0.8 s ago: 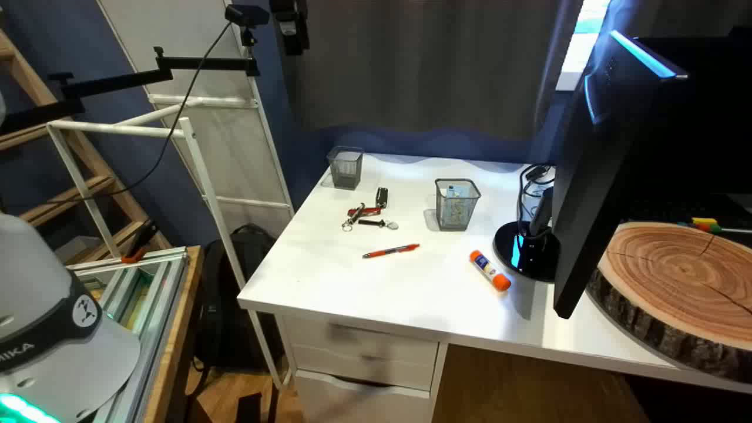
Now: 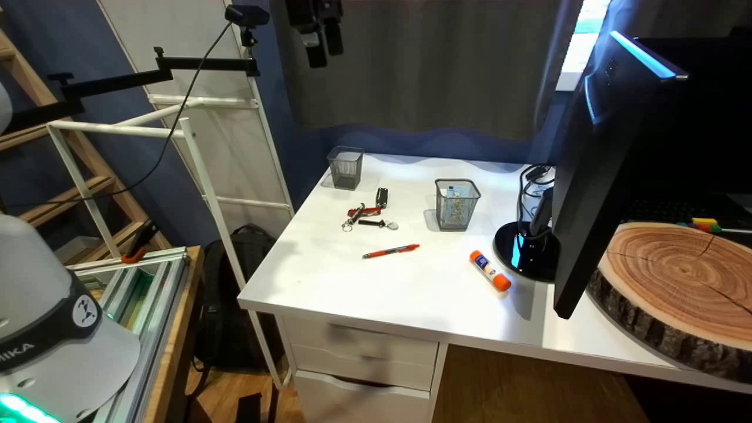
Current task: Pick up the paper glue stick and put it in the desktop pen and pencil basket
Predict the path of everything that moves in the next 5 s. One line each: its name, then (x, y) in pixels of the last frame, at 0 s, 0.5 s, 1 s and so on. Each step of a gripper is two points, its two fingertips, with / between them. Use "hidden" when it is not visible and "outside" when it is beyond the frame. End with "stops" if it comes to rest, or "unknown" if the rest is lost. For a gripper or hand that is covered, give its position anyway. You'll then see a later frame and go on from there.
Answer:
glue stick with orange ends: (490, 270) (490, 270) (490, 270) (490, 270) (490, 270) (490, 270) (490, 270) (489, 270) (485, 269) (481, 229) (480, 176)
black two-finger gripper: (318, 66)/(336, 53) (373, 150)/(400, 124) (414, 211)/(448, 175) (427, 213)/(457, 177) (459, 254)/(485, 220) (473, 260)/(496, 229) (481, 275)/(502, 245) (487, 290)/(505, 262) (490, 288)/(499, 269) (493, 244)/(498, 231) (496, 183)/(499, 172)

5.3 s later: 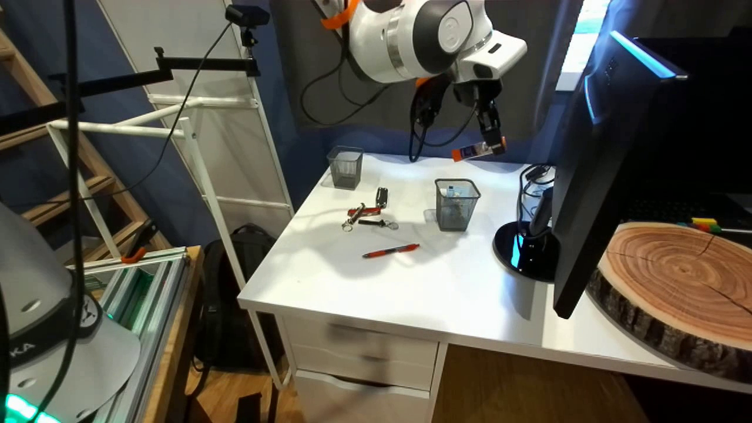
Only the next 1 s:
glue stick with orange ends: (479, 149) (476, 170) (455, 203)
black two-finger gripper: (498, 153)/(499, 142) (495, 171)/(494, 160) (486, 176)/(481, 155)

